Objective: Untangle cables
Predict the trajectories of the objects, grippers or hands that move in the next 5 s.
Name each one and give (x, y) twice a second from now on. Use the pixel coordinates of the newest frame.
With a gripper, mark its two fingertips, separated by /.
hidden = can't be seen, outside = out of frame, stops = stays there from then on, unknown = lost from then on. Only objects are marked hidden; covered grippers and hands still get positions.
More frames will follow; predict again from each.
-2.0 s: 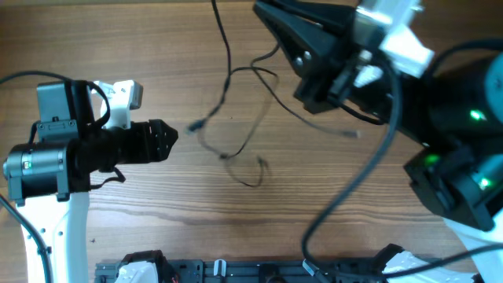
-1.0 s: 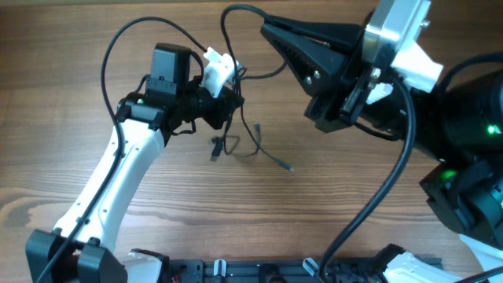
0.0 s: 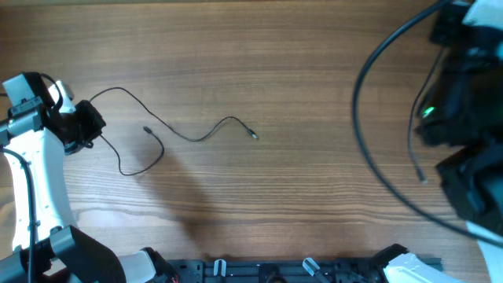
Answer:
thin black cable: (160, 134) (178, 134) (196, 134) (196, 134) (196, 134) (196, 134) (196, 134) (196, 134) (196, 134) (199, 136) (196, 143)
thick black cable: (431, 83) (457, 106) (483, 129) (483, 129) (483, 129) (483, 129) (484, 136) (488, 142) (488, 148) stops
robot's left gripper: (100, 125)/(100, 125) (127, 124)/(127, 124) (154, 120)/(154, 120) (155, 121)/(155, 120) (157, 120)/(157, 120) (158, 120)/(158, 120) (158, 120)/(158, 120) (158, 120)/(159, 120) (159, 120)/(159, 120) (147, 128)/(177, 117) (87, 99)/(107, 91)
robot's right gripper: outside outside outside outside (443, 81)/(443, 81) (413, 107)/(414, 107) (465, 124)/(465, 124) outside (386, 80)/(415, 94) (322, 64)/(356, 47) (248, 137)/(267, 114)

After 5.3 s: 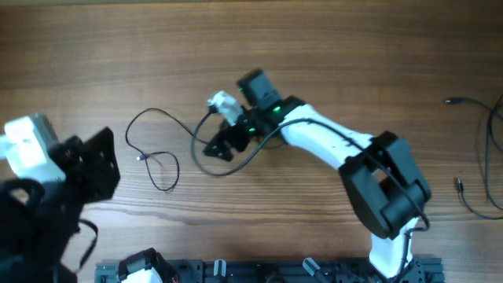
thin black cable: (195, 146) (195, 146) (195, 145) (195, 144) (194, 143) (193, 142) (204, 128) (214, 113) hidden hidden hidden
robot's left gripper: (82, 138)/(109, 130) (105, 163)/(129, 155) (116, 165)/(139, 158) (118, 166)/(141, 160) (118, 166)/(141, 160) (119, 168)/(142, 161) (120, 169)/(143, 162) (120, 169)/(143, 162) (122, 174)/(146, 168) stops
robot's right gripper: (203, 153)/(218, 128) (158, 167)/(170, 133) (165, 155)/(179, 127) (177, 141)/(182, 132) (197, 68)/(198, 66) (177, 105)/(188, 91) (172, 134)/(184, 119) (187, 125)/(187, 125) outside outside outside

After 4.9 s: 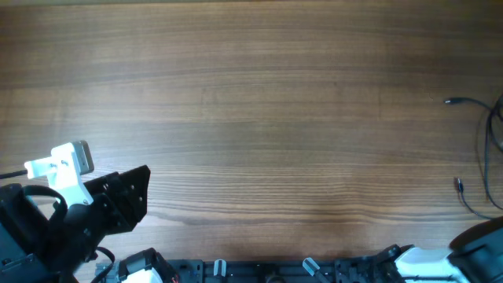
robot's left gripper: (122, 174)/(147, 168) (122, 174)/(147, 168) (116, 181)/(146, 172) (101, 185)/(147, 175) (86, 208)/(143, 201) (66, 272)/(126, 267) outside/(128, 279) stops
robot's right gripper: outside outside (496, 46)/outside (298, 102)/(325, 82) (402, 128)/(462, 130) (422, 253)/(481, 247) (353, 156)/(407, 132) (329, 154)/(371, 134) (332, 157)/(371, 144) (328, 165)/(364, 154) (348, 149)/(390, 141)

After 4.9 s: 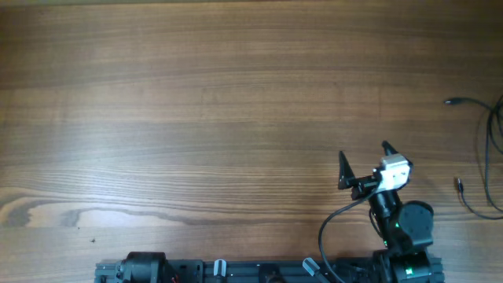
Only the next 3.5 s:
robot's left gripper: outside/(128, 280) (64, 280)/(122, 276) (121, 171)/(162, 172) (137, 136)/(173, 139) (134, 146)/(169, 142) (136, 153)/(172, 147) stops
robot's right gripper: (342, 151)/(383, 142) (351, 148)/(394, 141) stops

